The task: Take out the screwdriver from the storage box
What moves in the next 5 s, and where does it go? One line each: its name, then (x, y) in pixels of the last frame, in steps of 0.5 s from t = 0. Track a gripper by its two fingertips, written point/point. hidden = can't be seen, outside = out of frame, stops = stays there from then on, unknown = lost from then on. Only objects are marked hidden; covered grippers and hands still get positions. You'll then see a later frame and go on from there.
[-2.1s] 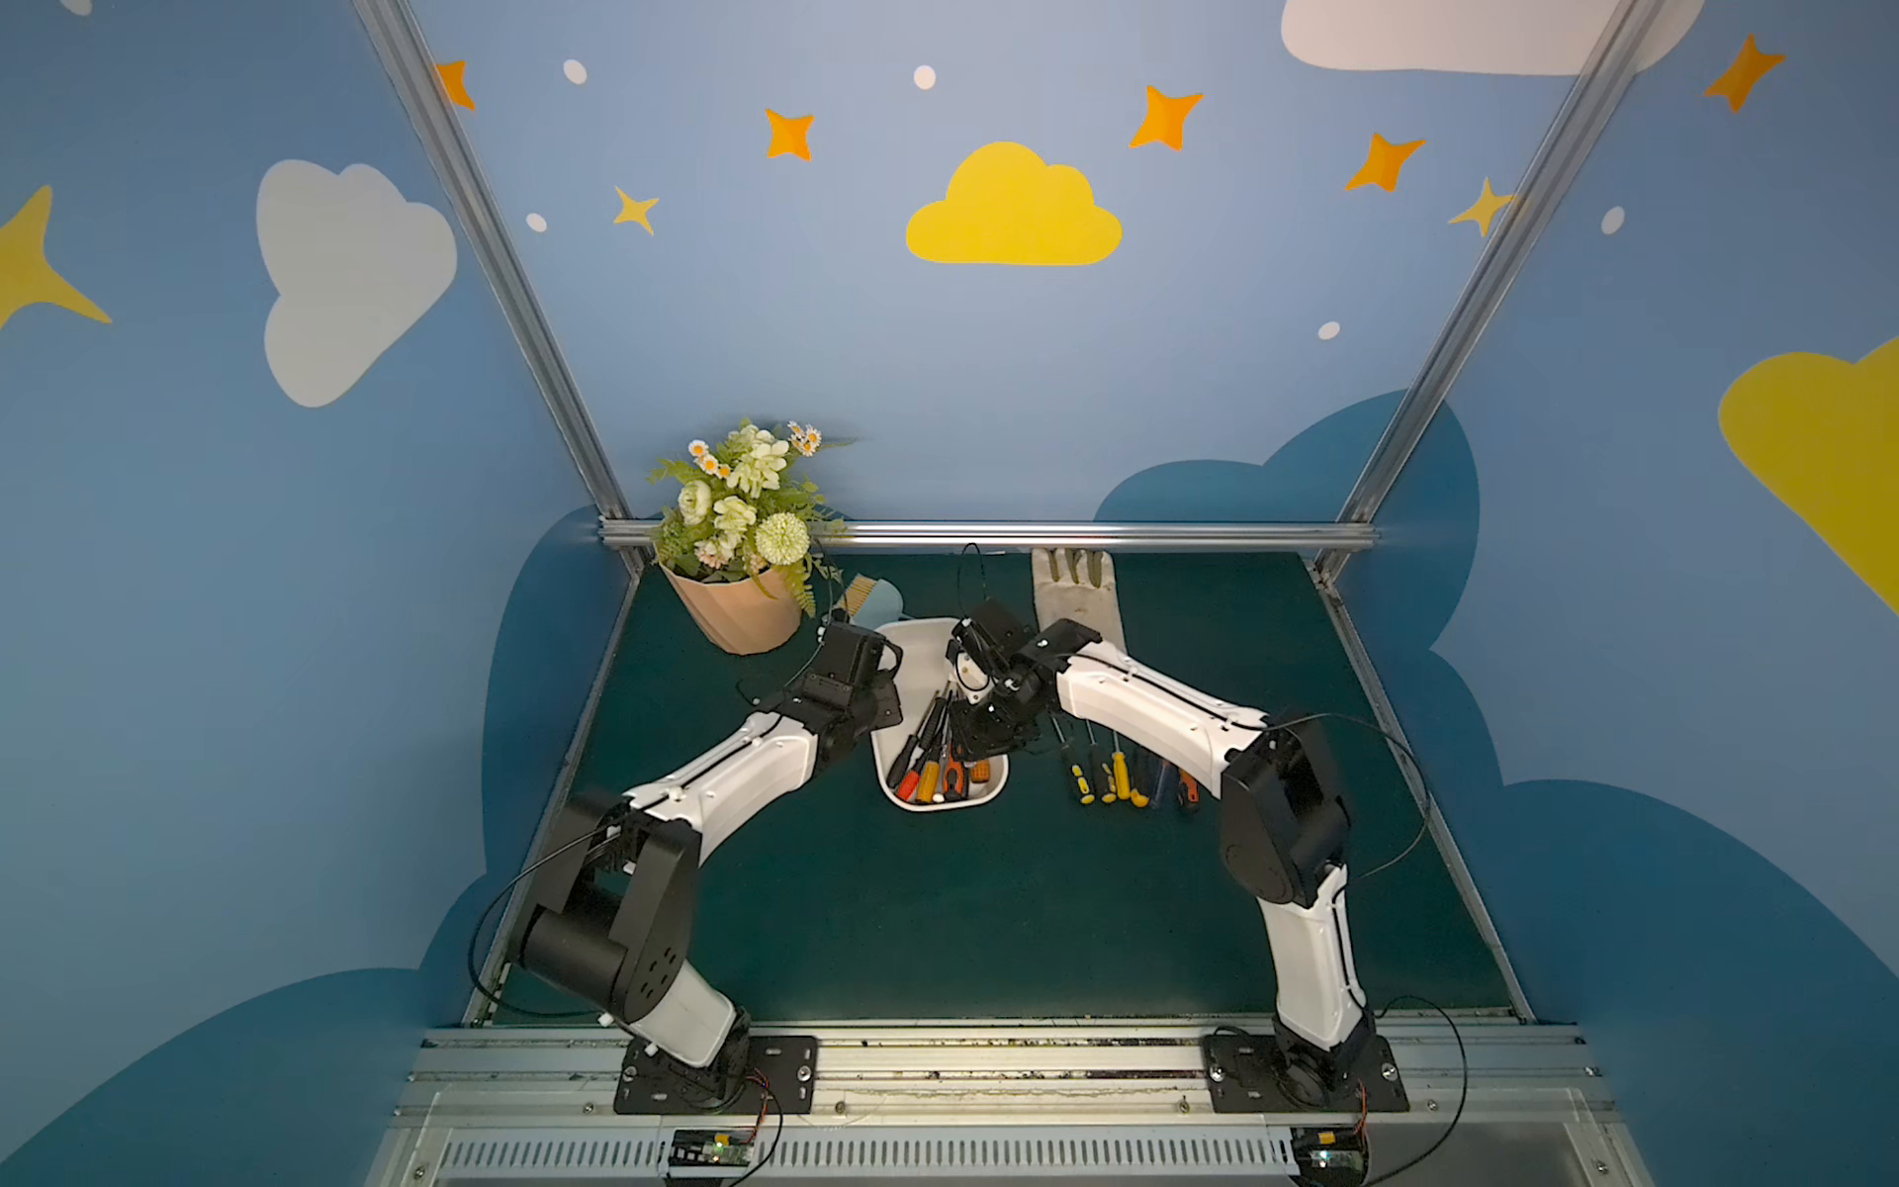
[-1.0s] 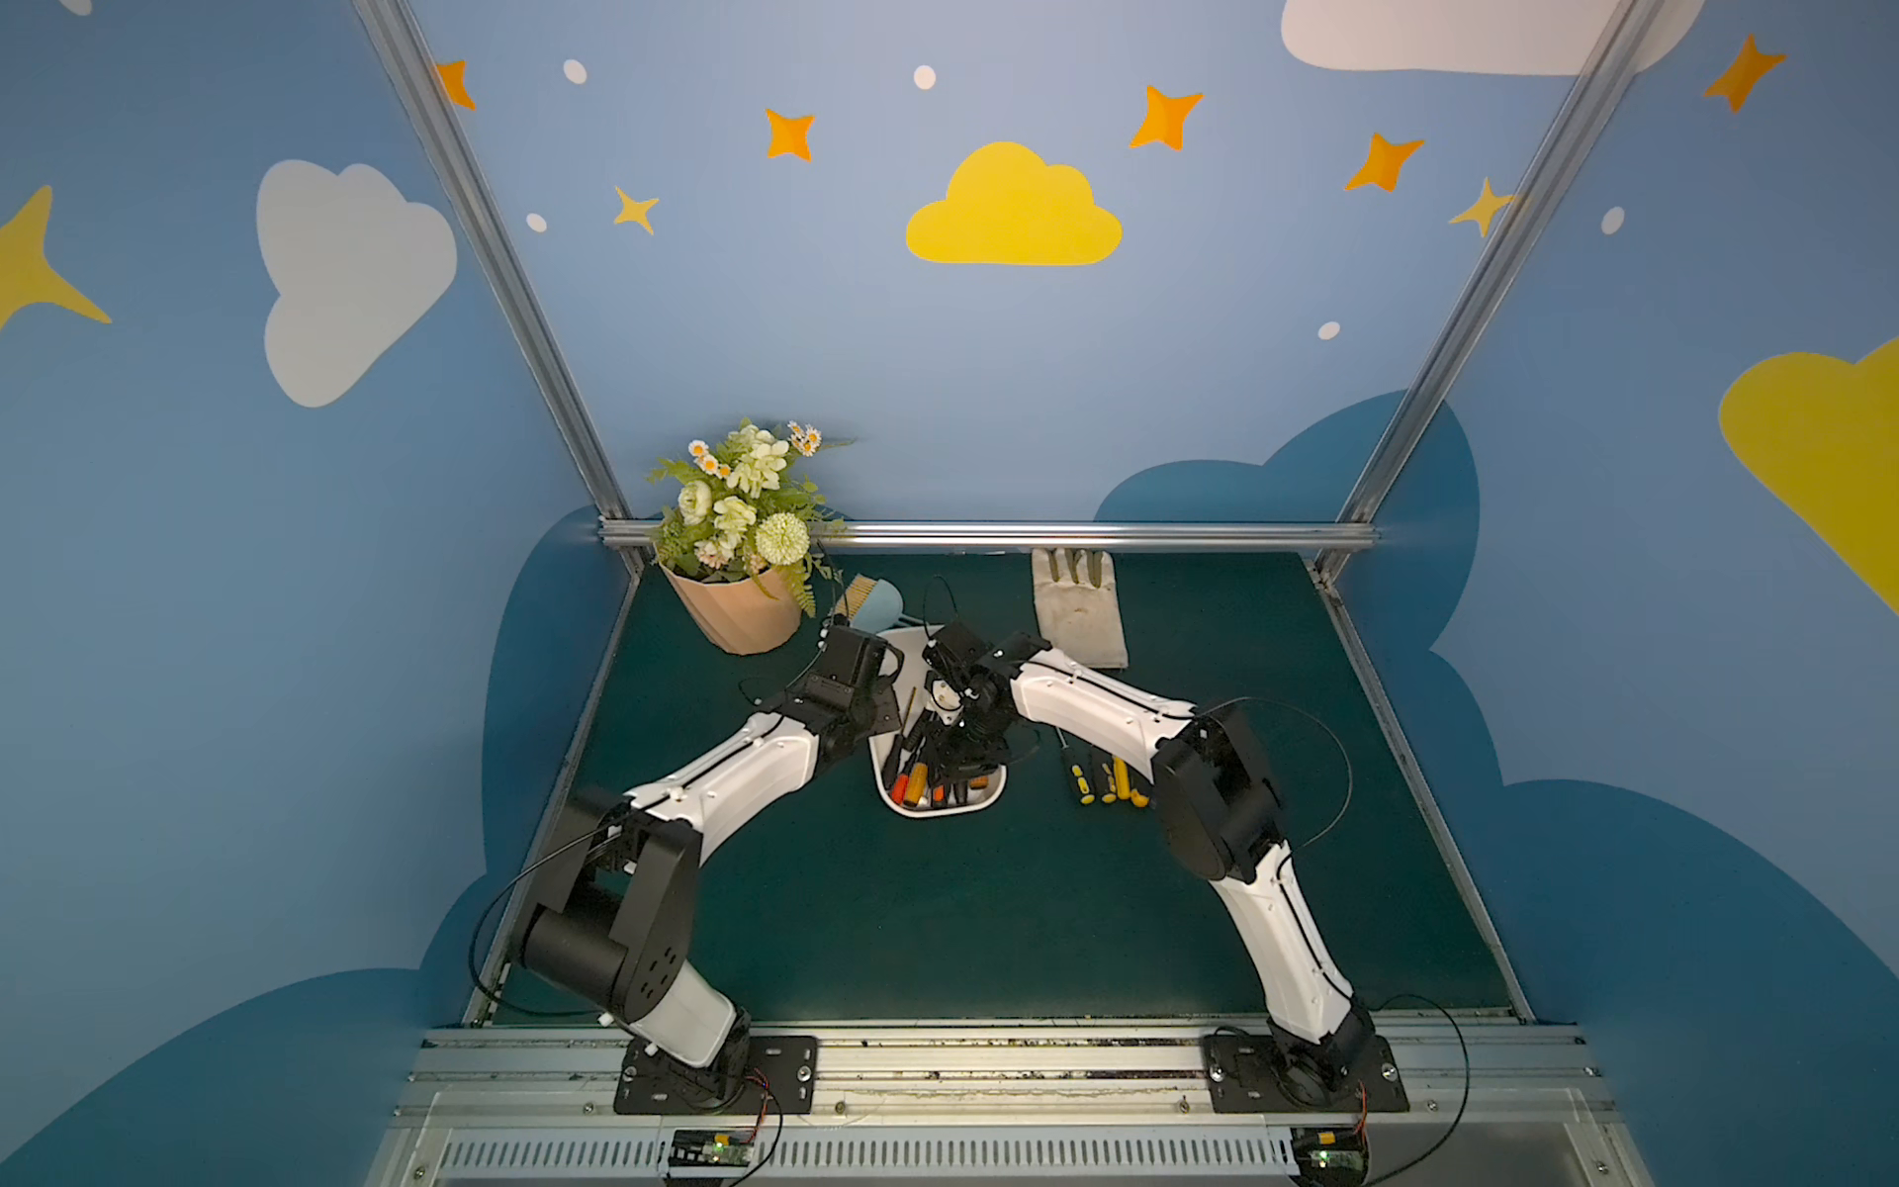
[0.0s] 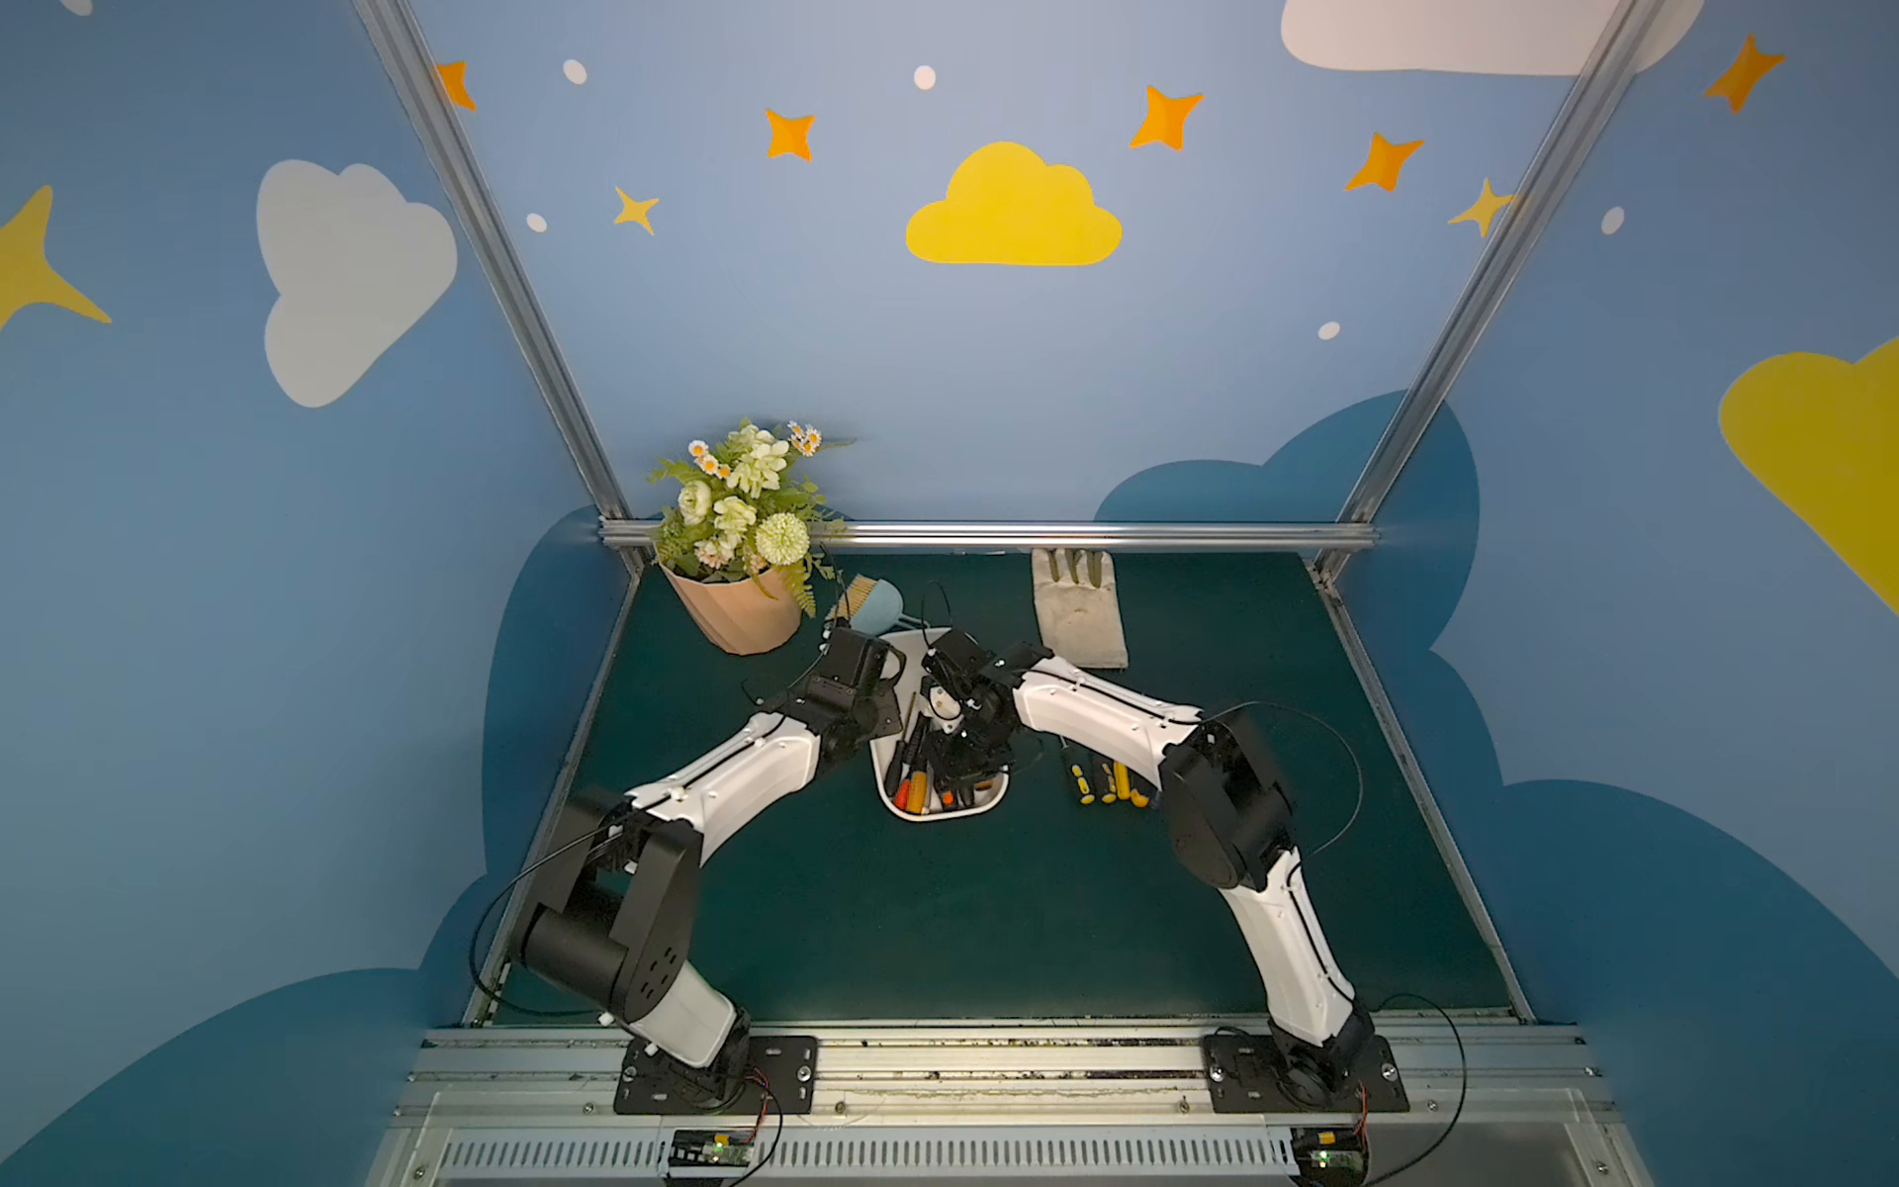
slim orange screwdriver: (949, 760) (958, 741) (973, 719) (1014, 732) (1041, 751) stops
robot's right gripper: (939, 786)/(951, 783) (943, 751)/(955, 747) (967, 732)/(980, 729) (1017, 747)/(1030, 743) (1045, 779)/(1057, 774) (1052, 782)/(1064, 776) (1047, 783)/(1064, 776) (1040, 739)/(1060, 732) (993, 716)/(1013, 708) (963, 750)/(986, 742) (949, 765)/(972, 758)

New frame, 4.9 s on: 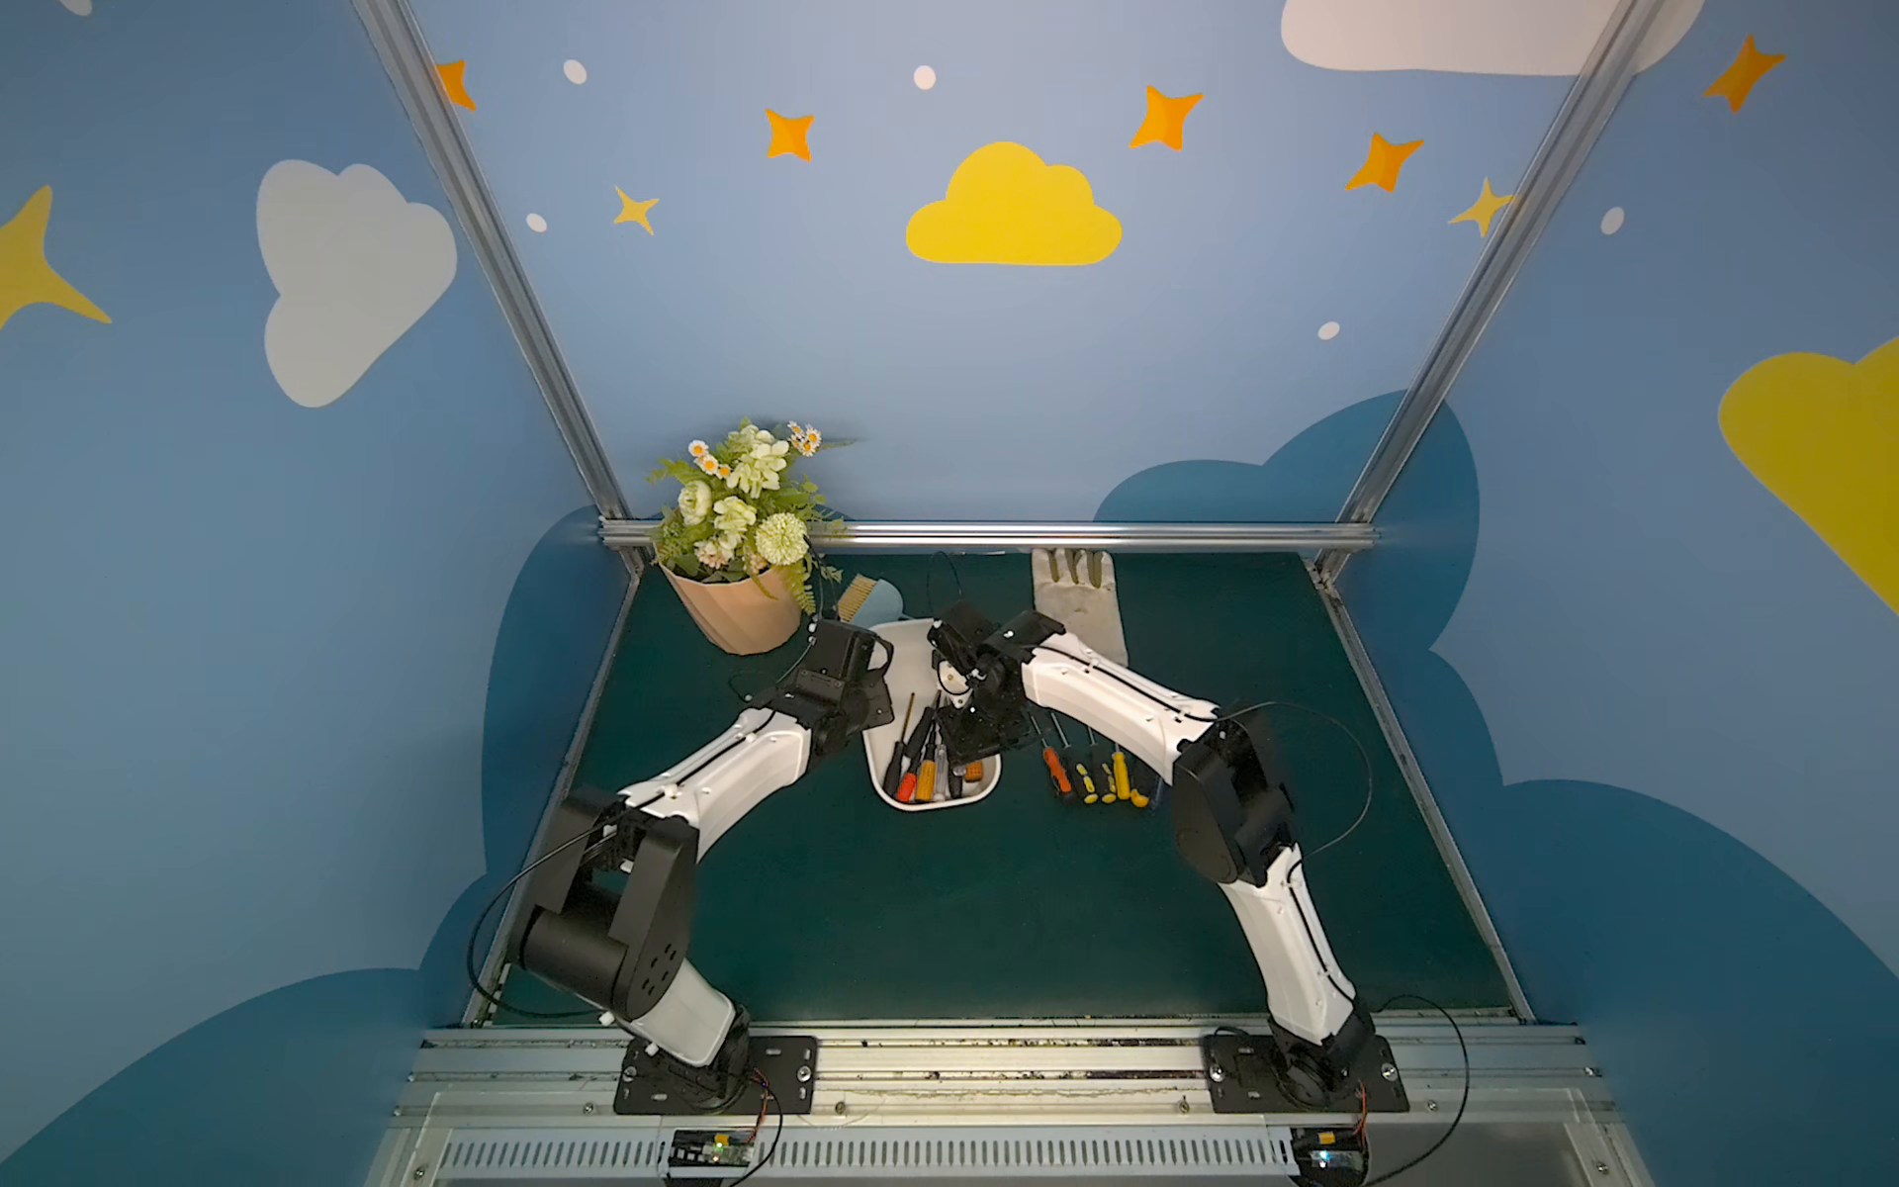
white storage box: (929, 715) (927, 717) (925, 718) (925, 719) (932, 721) (924, 719) (911, 713) (897, 710) (886, 705) stops
gray-blue screwdriver: (953, 745) (949, 749) (945, 751) (945, 751) (946, 748) (942, 731) (938, 699) (964, 669) (987, 682) (999, 702) (989, 700)
thick amber-handled screwdriver: (964, 730) (962, 736) (960, 740) (961, 743) (964, 745) (959, 740) (947, 732) (933, 728) (919, 723) stops
gray-blue screwdriver: (941, 748) (937, 752) (931, 754) (927, 755) (929, 757) (926, 752) (921, 744) (913, 740) (901, 735) stops
robot's left gripper: (864, 695)/(866, 694) (862, 698)/(865, 698) (862, 699)/(864, 698) (862, 701)/(865, 700) (865, 703)/(868, 703) (862, 702)/(864, 702) (844, 702)/(846, 701) (832, 698)/(834, 697) (810, 690)/(813, 689) stops
robot's right gripper: (950, 762)/(972, 754) (945, 769)/(958, 766) (936, 781)/(944, 778) (938, 782)/(945, 779) (937, 781)/(945, 779) (934, 766)/(941, 764) (929, 746)/(936, 744) (961, 712)/(968, 709) (996, 727)/(1004, 725) (1003, 754)/(1011, 751) (1000, 752)/(1008, 749)

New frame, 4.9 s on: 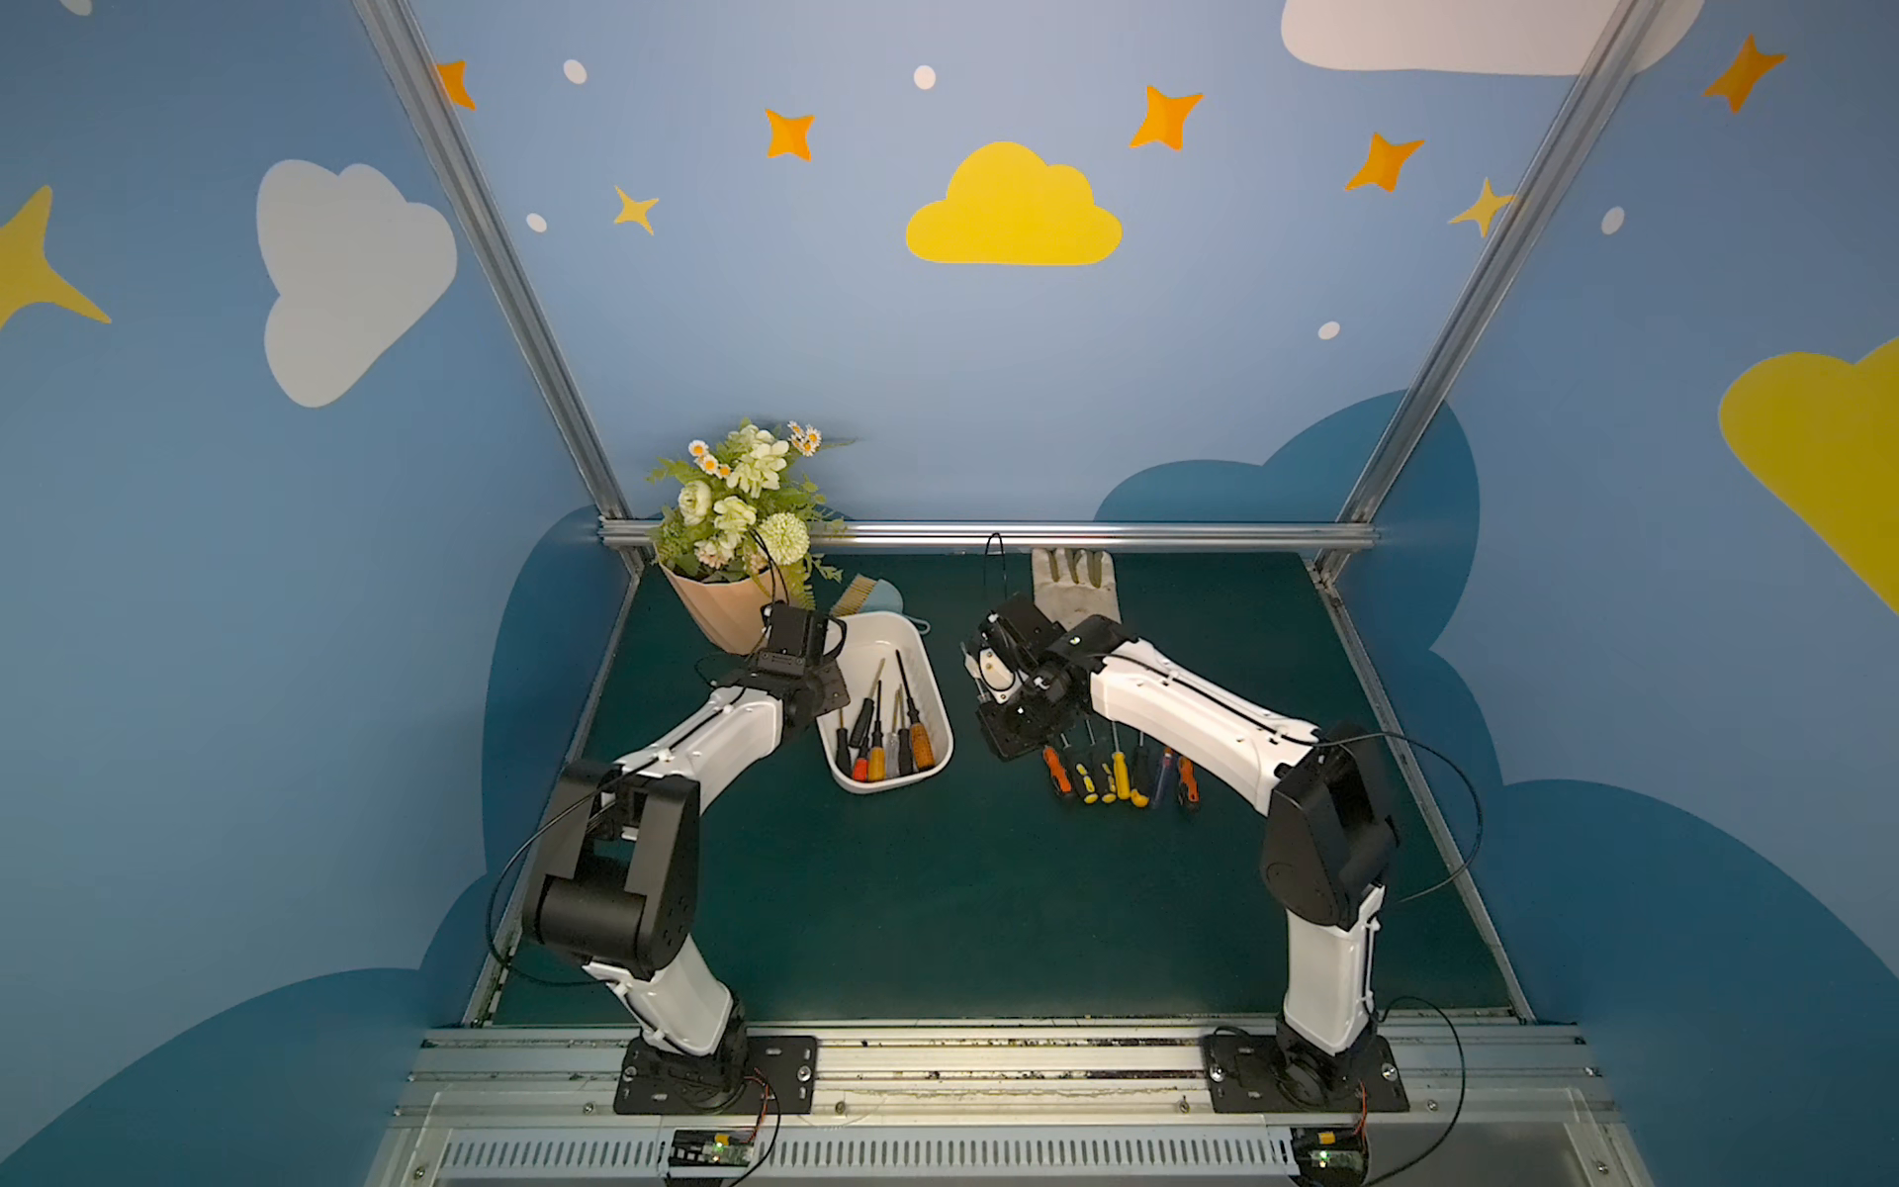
white storage box: (881, 700) (881, 700) (882, 701) (883, 702) (888, 705) (908, 712) (938, 721) stops
gray-blue screwdriver: (985, 694) (1006, 724) (1019, 743) stops
thick amber-handled screwdriver: (911, 718) (911, 718) (912, 719) (913, 720) (919, 724) (944, 736) (970, 751) stops
gray-blue screwdriver: (893, 730) (893, 730) (894, 731) (895, 732) (901, 735) (923, 745) (949, 760) stops
robot's left gripper: (814, 686)/(816, 685) (814, 687)/(816, 686) (814, 687)/(817, 686) (815, 688)/(817, 687) (818, 688)/(820, 687) (848, 691)/(850, 691) (877, 698)/(880, 698) stops
robot's right gripper: (993, 746)/(1001, 743) (1022, 792)/(1029, 789) (1028, 791)/(1036, 788) (1033, 791)/(1045, 786) (1029, 783)/(1045, 777) (1002, 707)/(1023, 699) (959, 744)/(976, 739) (966, 762)/(984, 759) (964, 768)/(982, 765) (967, 773)/(992, 765) (965, 790)/(984, 784)

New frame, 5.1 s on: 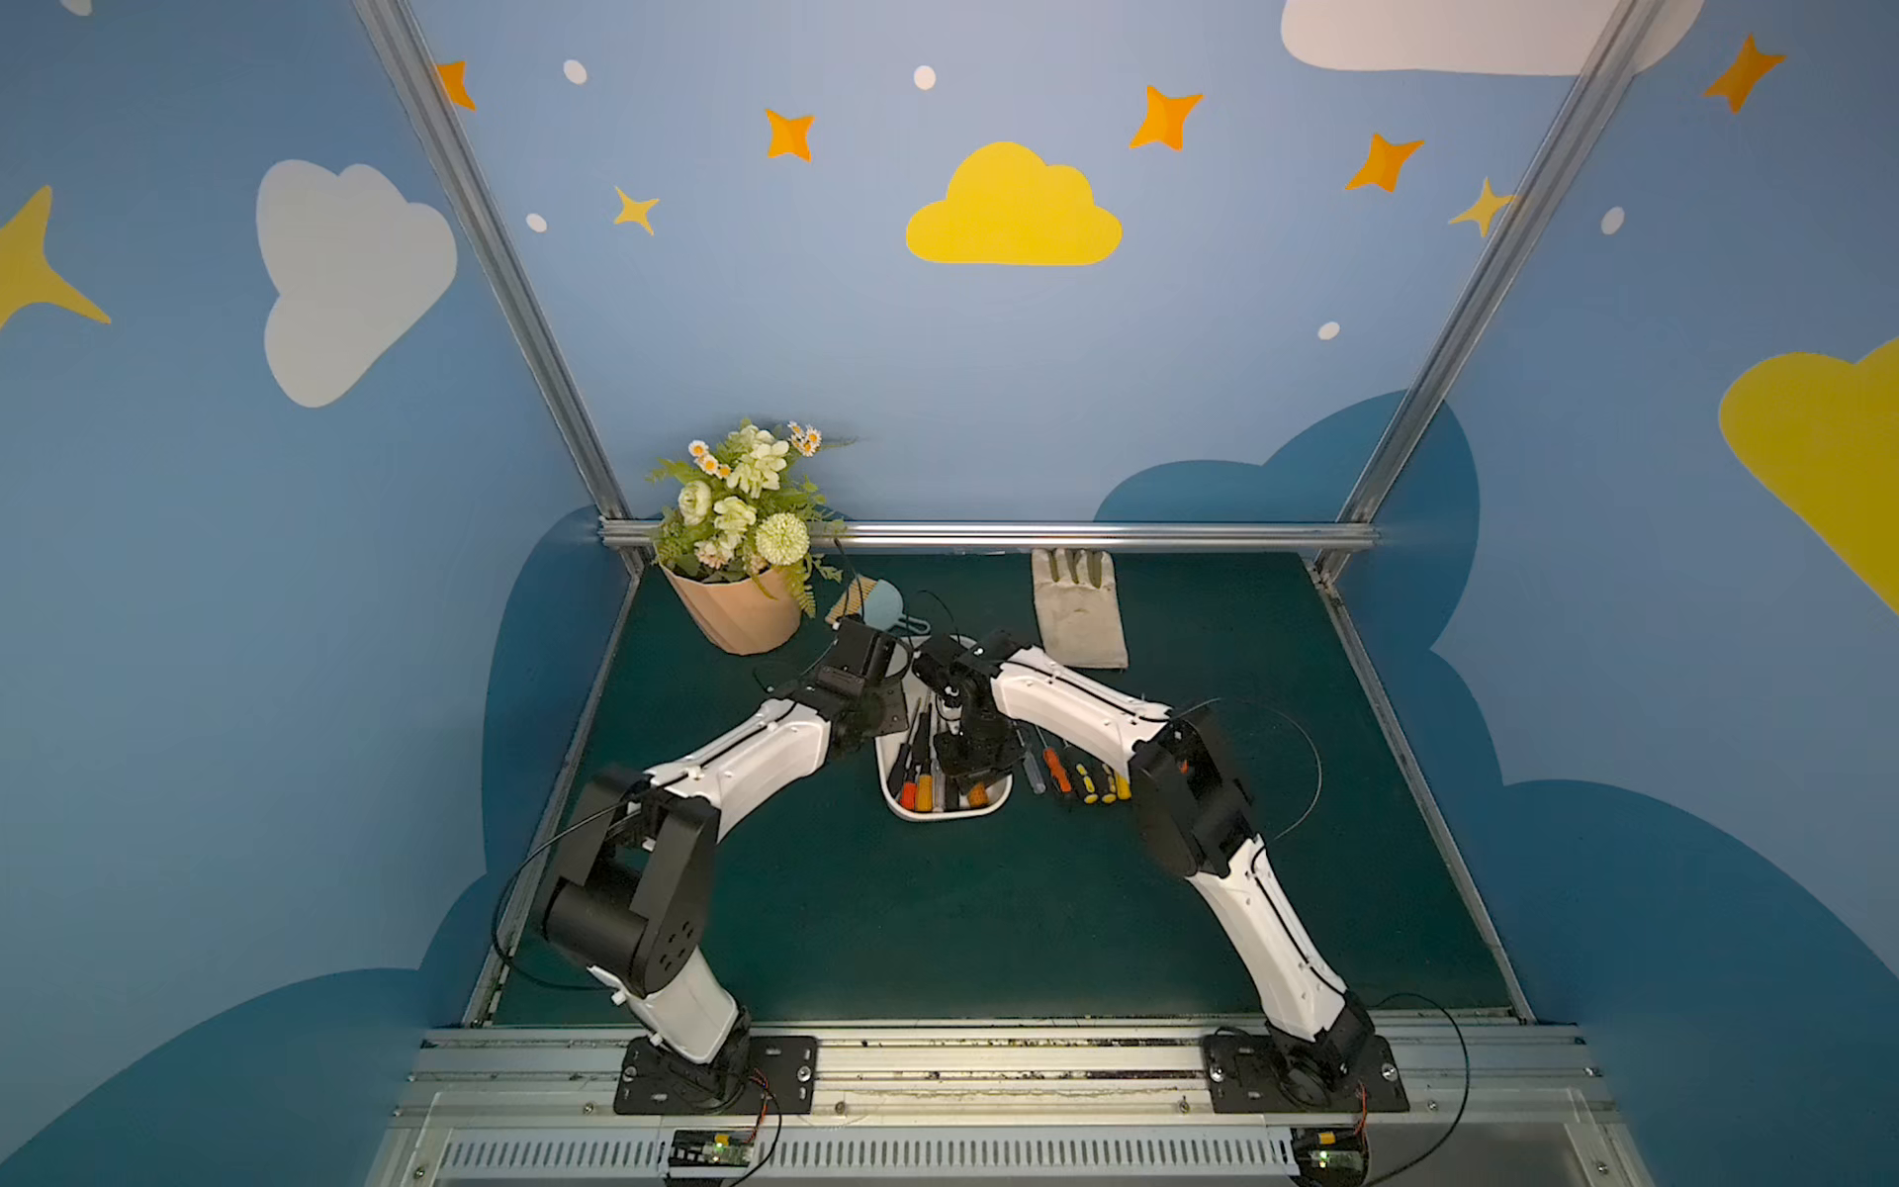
white storage box: (941, 724) (939, 721) (937, 718) (935, 718) (912, 710) (893, 703) stops
thick amber-handled screwdriver: (970, 754) (974, 745) (976, 736) (976, 721) (983, 718) (989, 718) (994, 733) stops
gray-blue screwdriver: (949, 763) (951, 759) (953, 757) (953, 757) (929, 745) (910, 736) stops
robot's left gripper: (878, 703)/(881, 703) (880, 702)/(882, 702) (874, 698)/(876, 698) (872, 698)/(874, 697) (853, 696)/(855, 695) (826, 686)/(829, 685) stops
robot's right gripper: (966, 789)/(982, 785) (971, 782)/(987, 776) (973, 764)/(989, 758) (971, 743)/(988, 738) (992, 731)/(1009, 726) (996, 759)/(1011, 753) (1007, 776)/(1021, 768) (1000, 774)/(1015, 767) (1010, 774)/(1025, 769) stops

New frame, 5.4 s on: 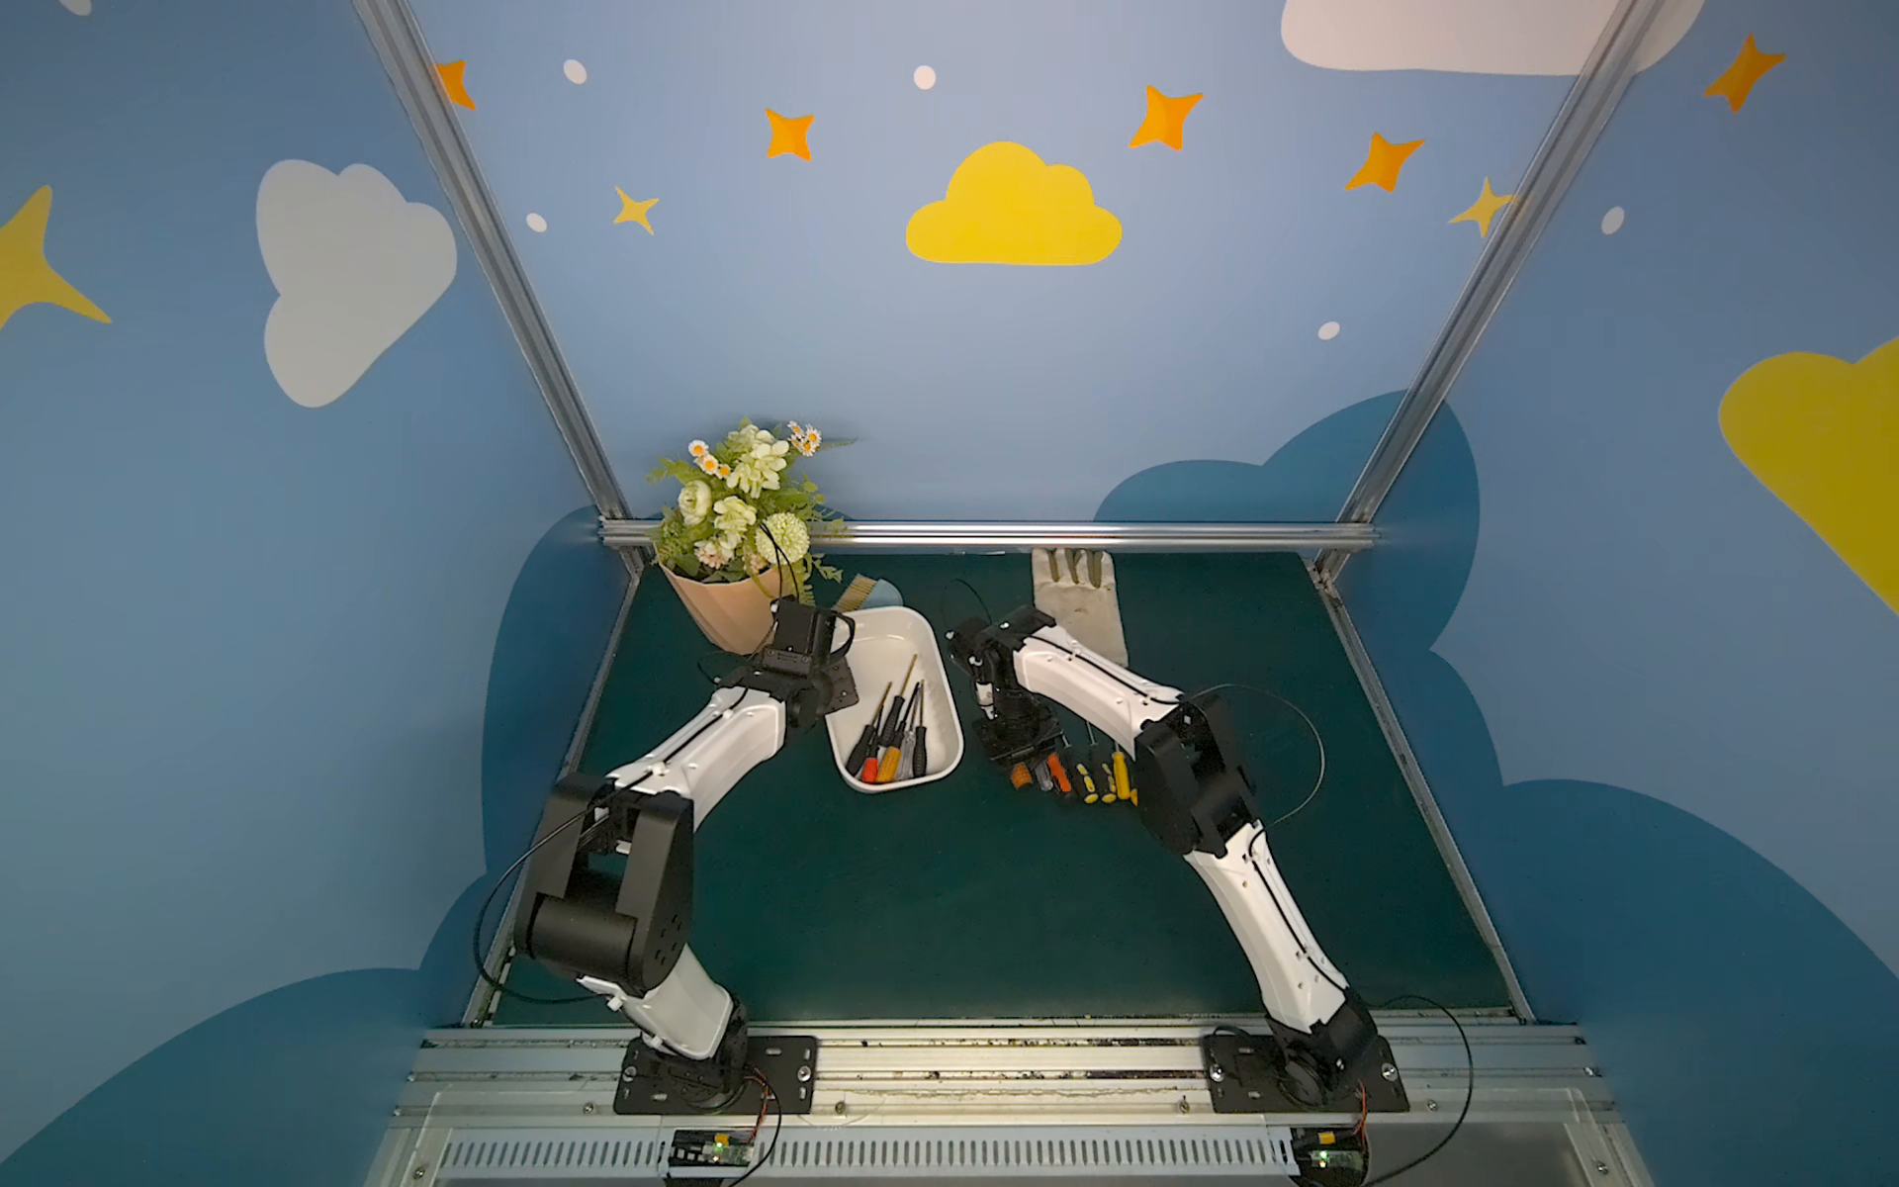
robot's right gripper: (1010, 776)/(1032, 768) (1007, 777)/(1034, 767) (999, 777)/(1031, 765) (990, 753)/(1023, 741) (960, 724)/(991, 716) (895, 748)/(923, 747) (895, 766)/(917, 769) (917, 756)/(932, 756) (920, 750)/(941, 746) (927, 759)/(935, 757) (925, 732)/(933, 730)

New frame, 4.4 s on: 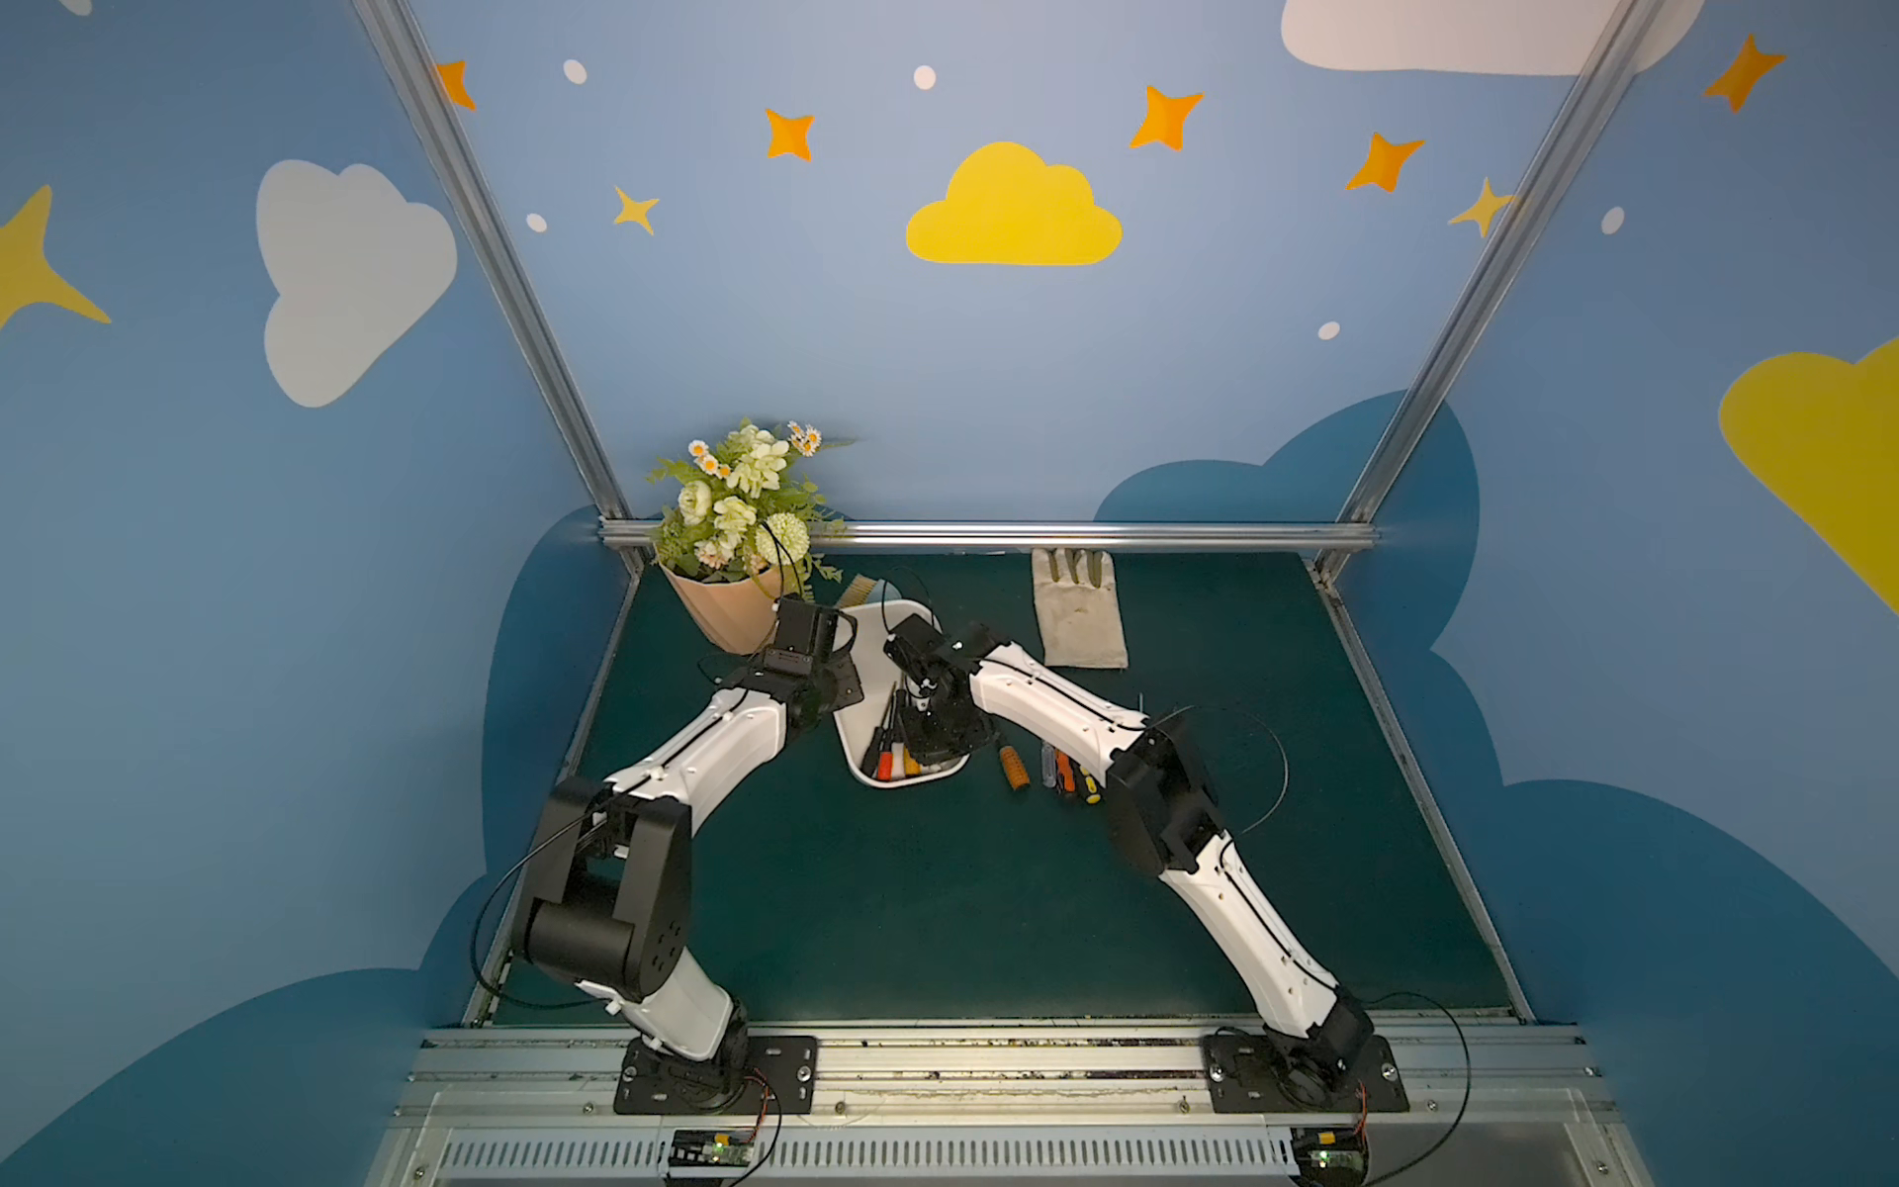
gray-blue screwdriver: (920, 730) (926, 703) (931, 700) (959, 688) (1000, 703) (1015, 733) (1024, 745) stops
robot's right gripper: (927, 758)/(935, 756) (925, 735)/(934, 733) (930, 735)/(938, 733) (960, 720)/(968, 718) (1017, 738)/(1026, 735) (1031, 766)/(1039, 763) (1036, 772)/(1044, 769) (1034, 773)/(1046, 768) (1033, 773)/(1047, 767) (1027, 738)/(1043, 733) (961, 735)/(980, 727)

